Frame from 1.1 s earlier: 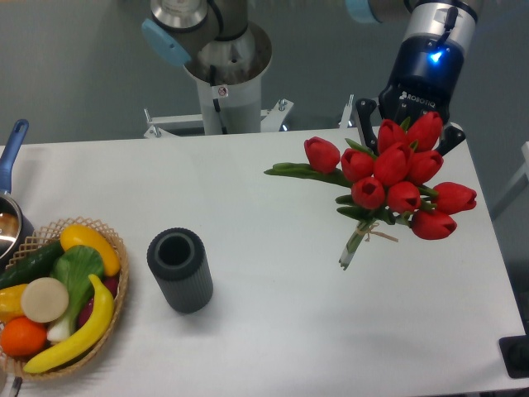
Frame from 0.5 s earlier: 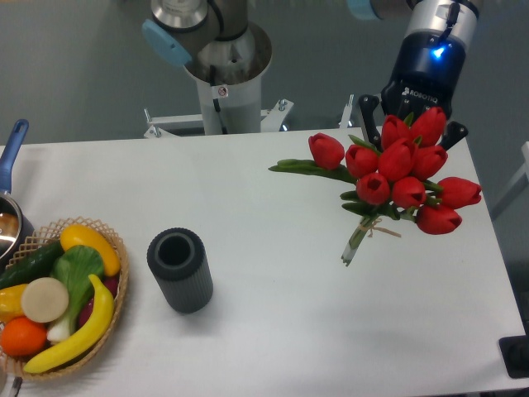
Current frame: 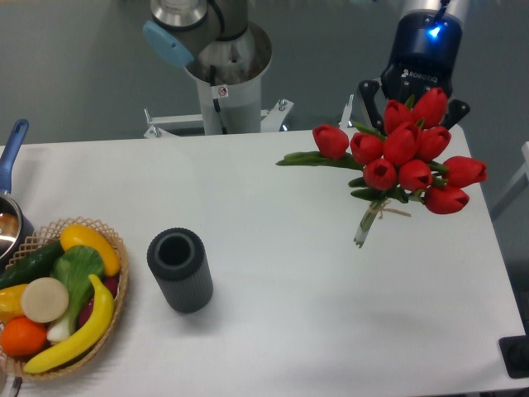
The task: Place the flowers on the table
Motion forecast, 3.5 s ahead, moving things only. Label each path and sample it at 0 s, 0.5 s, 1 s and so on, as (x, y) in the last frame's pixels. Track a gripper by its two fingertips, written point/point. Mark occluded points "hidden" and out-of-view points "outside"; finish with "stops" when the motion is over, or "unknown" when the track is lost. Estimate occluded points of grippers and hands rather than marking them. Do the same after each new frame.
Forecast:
red tulip bouquet: (401, 163) (395, 169) (382, 189) (358, 216) (344, 234) (337, 244) stops
gripper: (400, 172)/(381, 167) (400, 168)/(387, 167) (403, 171)/(391, 171) (375, 198)/(365, 195) (353, 230)/(344, 226) (372, 234)/(331, 217) (409, 202)/(361, 190) (433, 147)/(390, 126)

